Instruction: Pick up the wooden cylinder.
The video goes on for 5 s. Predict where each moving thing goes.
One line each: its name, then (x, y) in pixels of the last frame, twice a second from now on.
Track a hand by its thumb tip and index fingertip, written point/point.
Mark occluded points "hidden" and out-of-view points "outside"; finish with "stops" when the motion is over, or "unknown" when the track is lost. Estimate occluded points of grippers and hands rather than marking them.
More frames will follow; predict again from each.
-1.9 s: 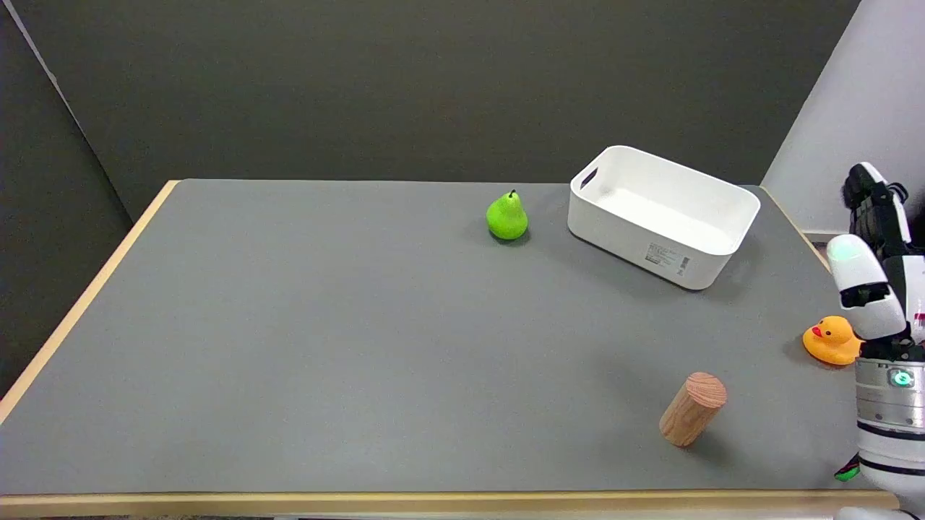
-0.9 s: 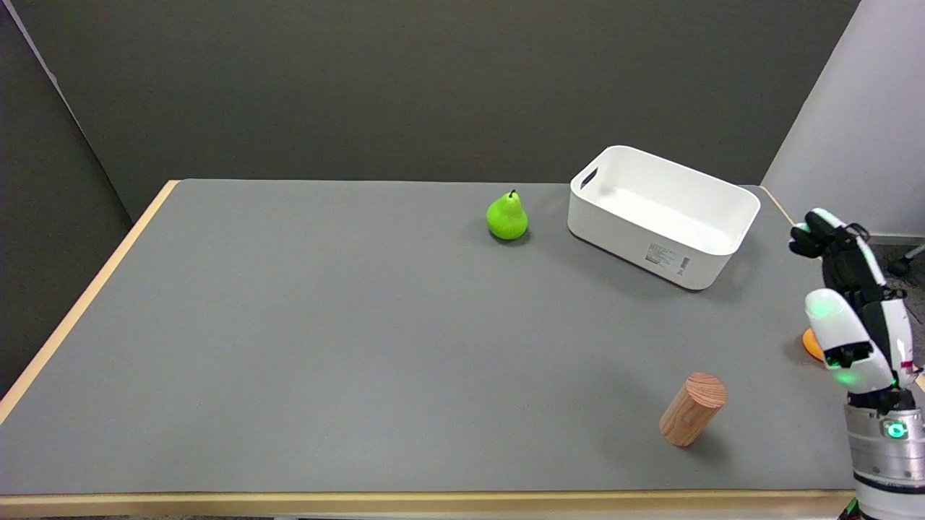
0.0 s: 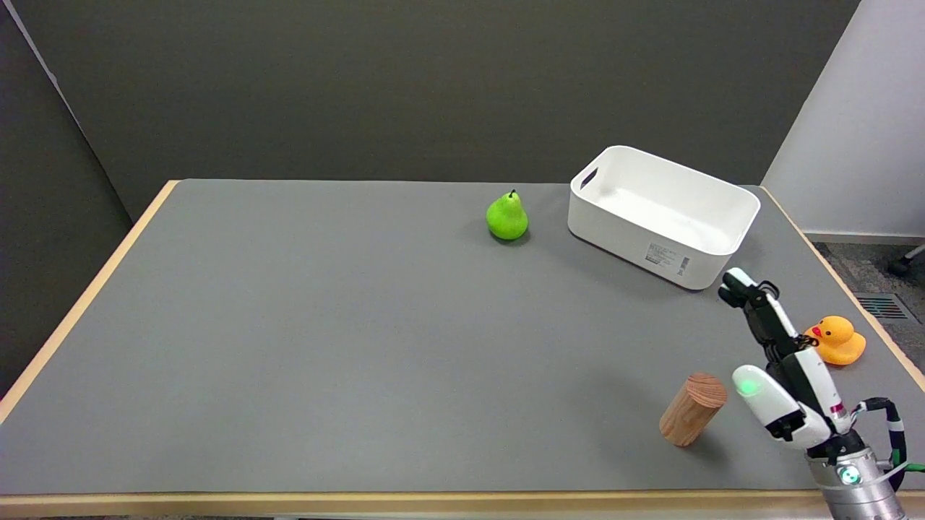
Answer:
robot hand: (739, 371)/(727, 272) (714, 381)/(702, 287) (699, 396)/(688, 300) (690, 411)/(674, 311) (679, 420)/(660, 318) (669, 420)/(650, 318) (664, 415)/(647, 314) (668, 411)/(653, 313) (675, 407)/(664, 312) (689, 405)/(682, 313) (707, 401)/(695, 316)

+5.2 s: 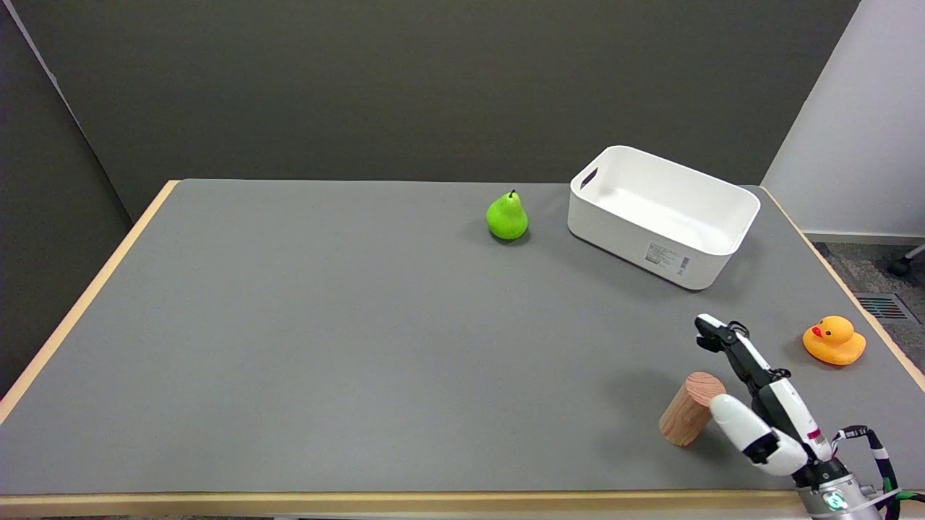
wooden cylinder: (692, 410) (692, 410) (692, 410) (692, 410) (692, 410) (692, 409) (692, 408) (695, 398) (702, 390) (710, 383) (713, 355)
robot hand: (715, 399)/(698, 318) (741, 381)/(718, 305) (731, 380)/(702, 308) (715, 387)/(689, 314) (699, 394)/(676, 320) (686, 396)/(667, 324) (676, 395)/(660, 327) (669, 385)/(656, 337) (672, 376)/(665, 341) (677, 368)/(678, 343) (680, 340)/(683, 318)

